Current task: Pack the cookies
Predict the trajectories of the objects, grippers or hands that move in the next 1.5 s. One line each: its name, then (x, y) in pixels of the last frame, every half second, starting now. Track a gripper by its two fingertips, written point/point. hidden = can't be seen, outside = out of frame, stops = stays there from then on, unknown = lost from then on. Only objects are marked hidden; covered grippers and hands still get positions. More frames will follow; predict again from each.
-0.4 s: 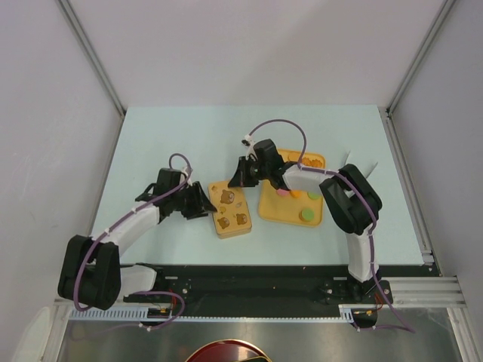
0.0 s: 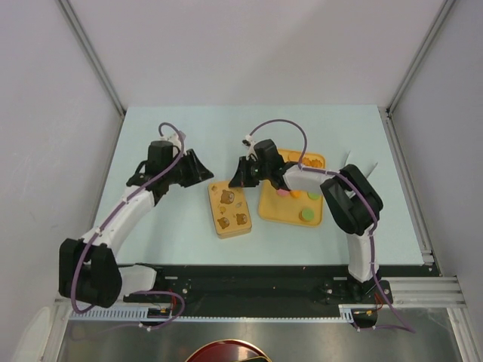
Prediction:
robot's left gripper: (206, 177)/(212, 175) (214, 191)/(219, 189) (208, 183)/(218, 180) (190, 176)/(203, 173)
robot's right gripper: (230, 185)/(230, 185) (236, 176)/(236, 176) (243, 172)/(248, 171) (262, 177)/(275, 174)

